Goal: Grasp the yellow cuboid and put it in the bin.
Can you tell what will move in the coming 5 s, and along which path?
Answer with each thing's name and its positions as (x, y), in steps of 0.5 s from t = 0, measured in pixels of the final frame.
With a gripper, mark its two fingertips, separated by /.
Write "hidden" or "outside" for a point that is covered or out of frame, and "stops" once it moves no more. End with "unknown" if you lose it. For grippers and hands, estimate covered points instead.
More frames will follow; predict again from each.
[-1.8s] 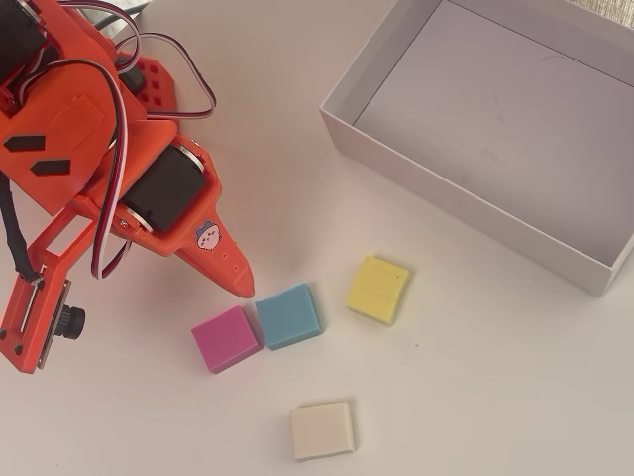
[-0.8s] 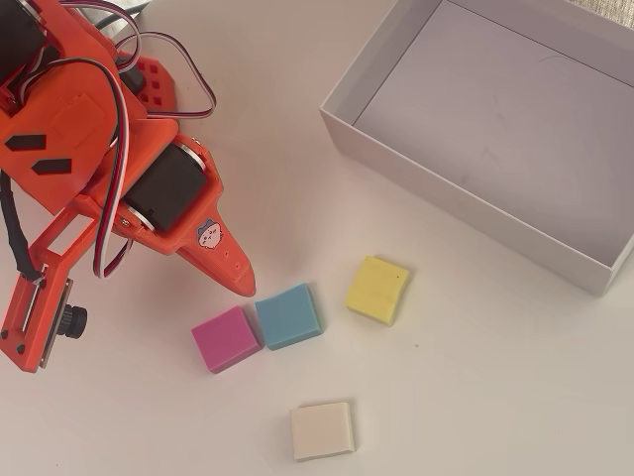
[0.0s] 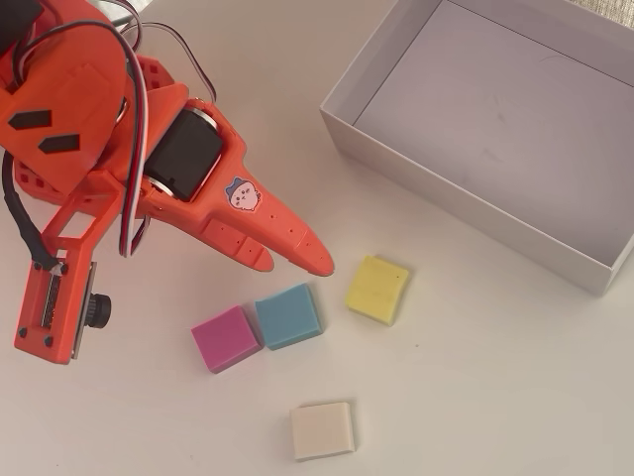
yellow cuboid: (377, 290) (377, 290) (377, 290) (377, 290) (377, 290) (377, 290) (377, 290) (371, 296) (356, 310) (435, 276) hidden
gripper: (270, 270)/(320, 280) (318, 242)/(417, 245) (314, 238)/(423, 259) (317, 256)/(416, 287) (335, 275)/(429, 306) (337, 272)/(430, 302) (353, 278)/(434, 304) (357, 282)/(397, 296) (347, 296)/(373, 306) (412, 295)/(445, 302) (482, 1)/outside

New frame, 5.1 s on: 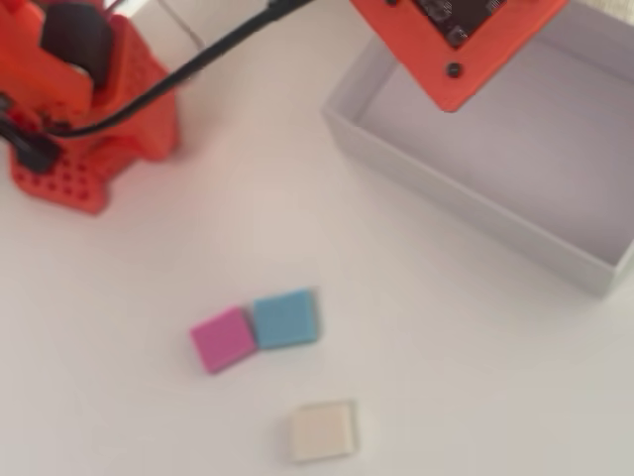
gripper: (485, 3)/outside (445, 79)/(470, 59) (461, 85)/(532, 27) (520, 127)/outside (265, 281)/(317, 253) (233, 284)/(260, 293) (230, 282)/(230, 282) (230, 288)/(230, 288) stops

